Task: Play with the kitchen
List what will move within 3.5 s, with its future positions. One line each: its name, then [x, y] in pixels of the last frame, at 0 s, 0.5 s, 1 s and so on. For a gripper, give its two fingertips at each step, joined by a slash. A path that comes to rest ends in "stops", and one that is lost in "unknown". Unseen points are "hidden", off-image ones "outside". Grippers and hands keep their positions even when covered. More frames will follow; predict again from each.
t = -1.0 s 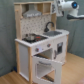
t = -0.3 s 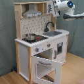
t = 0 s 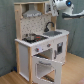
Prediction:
gripper: [49, 8]/[49, 8] [47, 9]/[47, 9] [48, 7]/[48, 7] [50, 8]/[50, 8] [50, 4]/[51, 11] [51, 4]/[53, 12] [54, 5]/[56, 12] [58, 4]/[58, 12]

